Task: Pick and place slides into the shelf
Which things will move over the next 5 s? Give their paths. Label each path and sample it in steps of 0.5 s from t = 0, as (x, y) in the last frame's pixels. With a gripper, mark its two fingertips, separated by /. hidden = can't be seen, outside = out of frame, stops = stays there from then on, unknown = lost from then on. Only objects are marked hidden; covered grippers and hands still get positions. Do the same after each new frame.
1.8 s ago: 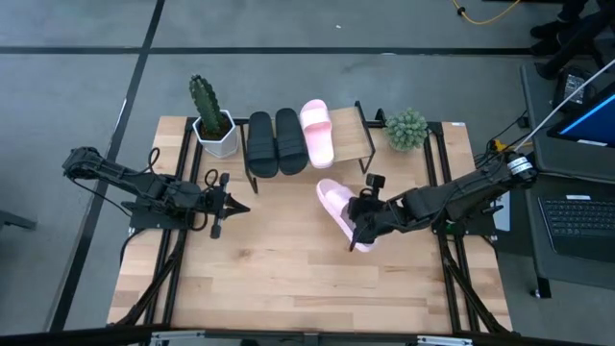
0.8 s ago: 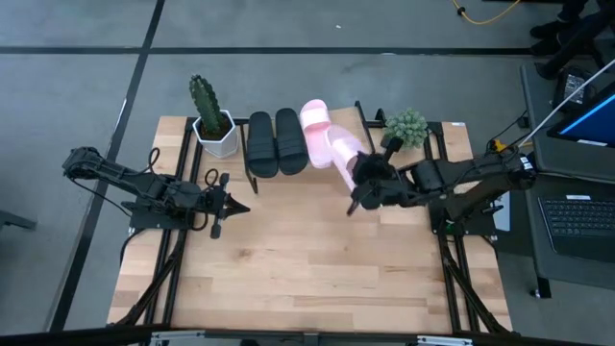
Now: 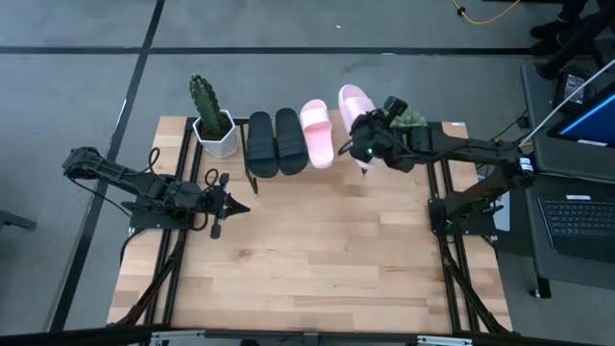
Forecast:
pink slide sandal: (360, 126) (353, 122) (344, 124) (350, 119) (350, 121) (351, 124) (351, 126) (348, 128) stops
robot's right gripper: (367, 115)/(367, 115) (357, 110)/(358, 109) (349, 111)/(349, 110) (352, 108)/(352, 108) (354, 109)/(354, 108) (354, 112)/(354, 112) (353, 114)/(353, 114) (349, 115)/(349, 115) stops

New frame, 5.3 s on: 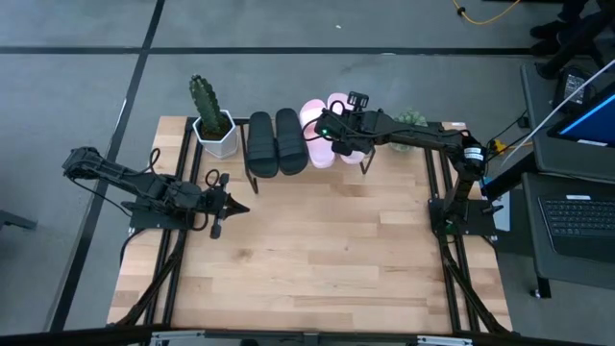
robot's left gripper: (250, 211)/(250, 211) (250, 211)/(250, 211) (250, 211)/(250, 211) (250, 211)/(250, 211) (250, 211)/(250, 211) (250, 211)/(250, 211) (250, 212)/(250, 212) (249, 213)/(249, 213) (232, 194)/(232, 194) (240, 198)/(240, 198) (244, 198)/(244, 198)
robot's right gripper: (346, 116)/(346, 116) (345, 118)/(345, 117) (345, 120)/(345, 118) (347, 123)/(348, 118) (343, 128)/(344, 124) (347, 129)/(348, 127) (348, 166)/(348, 166) (338, 188)/(338, 188) (349, 189)/(349, 189) (352, 187)/(352, 187) (359, 174)/(359, 174)

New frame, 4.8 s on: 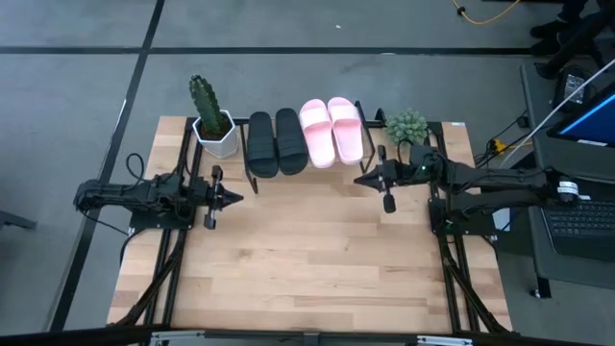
robot's right gripper: (354, 182)/(354, 182) (373, 176)/(373, 176) (379, 183)/(379, 183) (378, 187)/(378, 187) (378, 187)/(378, 186) (381, 195)/(381, 194) (386, 203)/(386, 202) stops

